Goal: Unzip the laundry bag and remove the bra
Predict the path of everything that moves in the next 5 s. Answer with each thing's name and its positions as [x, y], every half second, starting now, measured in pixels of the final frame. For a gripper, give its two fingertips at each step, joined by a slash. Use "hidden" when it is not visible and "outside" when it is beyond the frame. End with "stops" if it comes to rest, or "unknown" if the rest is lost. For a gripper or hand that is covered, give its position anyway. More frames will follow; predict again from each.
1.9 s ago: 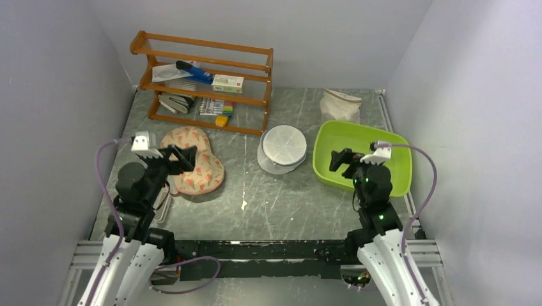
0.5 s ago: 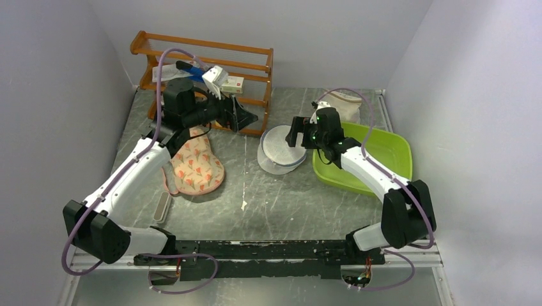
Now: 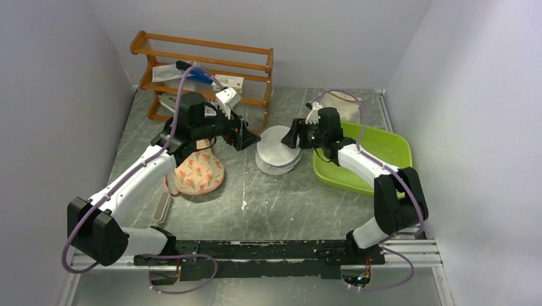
white mesh laundry bag: [279, 150] [271, 153] [265, 157] [262, 159] [262, 158] [267, 160] [276, 165] stops
robot's left gripper: [249, 125]/[260, 139] [255, 150]/[261, 174] [252, 160]/[254, 182] [258, 171]/[258, 189] [256, 174]/[256, 176] [264, 174]/[264, 174] [270, 161]/[270, 161] [273, 160]/[273, 160] stops
robot's right gripper: [282, 140]/[293, 140] [273, 144]/[277, 144] [268, 146]/[269, 146] [267, 148]/[268, 148] [266, 146]/[267, 146] [267, 139]/[280, 141] [293, 141]/[313, 140] [290, 157]/[298, 155] [270, 169]/[273, 167] [274, 163]/[279, 162] [279, 161]/[283, 160]

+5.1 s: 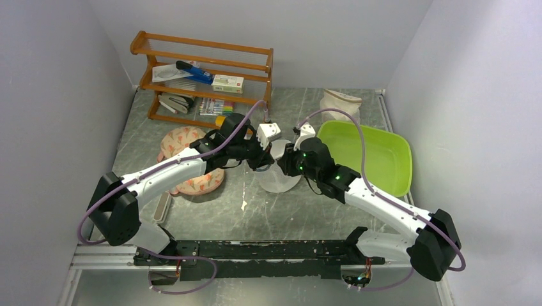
white mesh laundry bag: [278, 166] [278, 167] [278, 167] [278, 167] [273, 171] [273, 171] [274, 172] [274, 172] stops
robot's left gripper: [274, 162]/[274, 162] [274, 162]/[274, 162] [274, 162]/[274, 162] [272, 160]/[273, 160] [275, 163]/[279, 175] [275, 166]/[275, 167] [274, 164]/[274, 164] [274, 160]/[274, 160] [276, 163]/[280, 172] [275, 165]/[275, 165] [273, 161]/[273, 161]
robot's right gripper: [279, 161]/[283, 160] [276, 162]/[279, 161] [282, 159]/[282, 159] [296, 151]/[297, 151] [282, 161]/[282, 161] [278, 165]/[278, 165] [284, 160]/[284, 159] [296, 153]/[297, 152] [283, 161]/[283, 160] [281, 162]/[282, 162] [293, 154]/[294, 154]

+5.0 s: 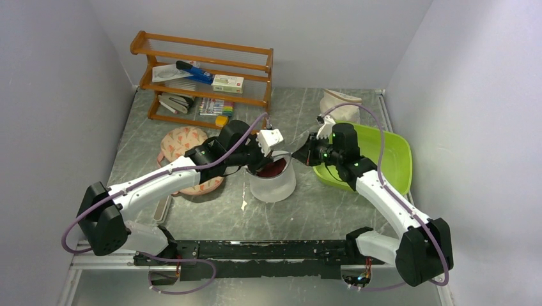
white mesh laundry bag: [272, 176] [271, 175] [270, 176] [272, 178] [273, 176] [272, 178] [270, 182] [272, 183] [272, 180] [264, 175] [258, 171]
dark red bra: [272, 173] [268, 173] hidden [268, 178] [268, 175] [267, 175] [266, 183] [272, 186] [274, 184] [272, 181] [271, 180]
robot's left gripper: [273, 160]/[273, 160] [270, 156]/[275, 165] [272, 161]/[272, 161] [268, 158]/[268, 158] [267, 156]/[272, 167] [268, 164]/[268, 164] [261, 164]/[261, 164] [264, 167]/[264, 167] [265, 156]/[265, 156] [254, 148]/[254, 148] [238, 142]/[238, 142]
robot's right gripper: [293, 154]/[294, 154] [280, 159]/[280, 159] [278, 160]/[278, 160] [288, 152]/[289, 152] [283, 156]/[284, 156] [281, 159]/[282, 159] [280, 156]/[281, 156] [275, 160]/[275, 160] [281, 154]/[284, 152] [280, 170]/[291, 165] [277, 175]/[291, 171]

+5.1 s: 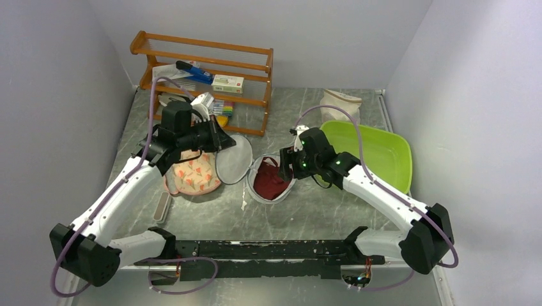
white mesh laundry bag: [257, 170] [254, 172] [251, 176] [251, 177] [252, 177] [252, 177] [252, 177] [254, 177] [270, 179] [273, 181] [273, 184]
dark red bra: [271, 180] [274, 177] [269, 180] [269, 181] [269, 181] [270, 183] [269, 183] [272, 182] [282, 180] stops
robot's left gripper: [235, 142]/[235, 142] [199, 142]/[220, 142] [196, 137]/[217, 143] [195, 143]/[215, 150] [197, 143]/[215, 150] [198, 143]/[217, 151] [199, 142]/[217, 150] [204, 145]/[221, 154] [205, 145]/[221, 154] [230, 154]/[240, 165] [250, 168]/[256, 173]
robot's right gripper: [279, 174]/[294, 170] [285, 168]/[302, 164] [266, 174]/[280, 167] [266, 180]/[277, 173] [272, 178]/[280, 172] [273, 179]/[274, 178] [270, 177]/[271, 177] [267, 168]/[268, 168] [270, 157]/[271, 157] [269, 155]/[270, 154] [266, 149]/[267, 148]

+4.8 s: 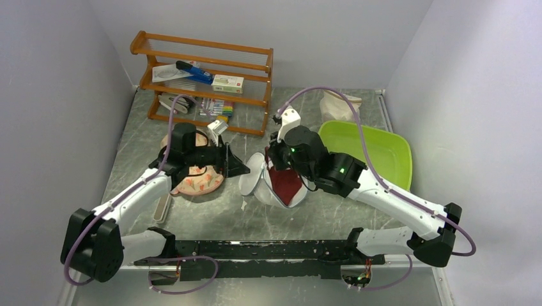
white mesh laundry bag: [274, 181] [271, 189] [267, 194] [262, 194] [258, 193] stops
dark red bra: [285, 182] [279, 190] [274, 195] [272, 191] [279, 176] [285, 164] [322, 157] [337, 159] [336, 119] [345, 123] [354, 162]
robot's left gripper: [242, 163]/[249, 171] [256, 176]/[259, 177] [253, 189]/[255, 189] [252, 190]/[253, 190] [251, 185]/[252, 185] [246, 180]/[251, 181] [233, 157]/[245, 161] [216, 117]/[236, 128] [217, 131]/[235, 144] [213, 139]/[230, 152] [212, 139]/[230, 151]
robot's right gripper: [267, 151]/[268, 150] [265, 150]/[266, 149] [265, 150]/[266, 150] [268, 140]/[269, 140] [274, 117]/[275, 116] [291, 89]/[292, 88] [358, 70]/[359, 69] [342, 74]/[343, 74] [365, 51]/[366, 51] [399, 43]/[400, 43] [368, 98]/[369, 98]

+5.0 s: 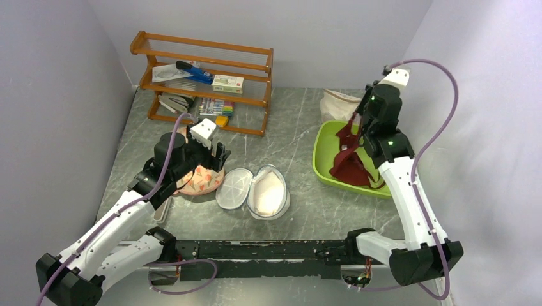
robot's left gripper: [212, 139]/[230, 151] [211, 138]/[229, 150] [212, 139]/[229, 151] [215, 140]/[232, 153] [248, 163]/[256, 179] [257, 177]/[262, 185] [257, 182]/[258, 182] [260, 179]/[260, 179] [260, 179]/[260, 179] [257, 173]/[257, 174] [255, 171]/[259, 176]
robot's right gripper: [370, 95]/[371, 96] [363, 137]/[363, 137] [377, 157]/[383, 164] [342, 127]/[356, 135] [268, 166]/[279, 162] [267, 186]/[273, 183] [271, 190]/[277, 187] [266, 183]/[274, 180] [268, 182]/[281, 179] [269, 188]/[277, 186] [269, 182]/[270, 182]

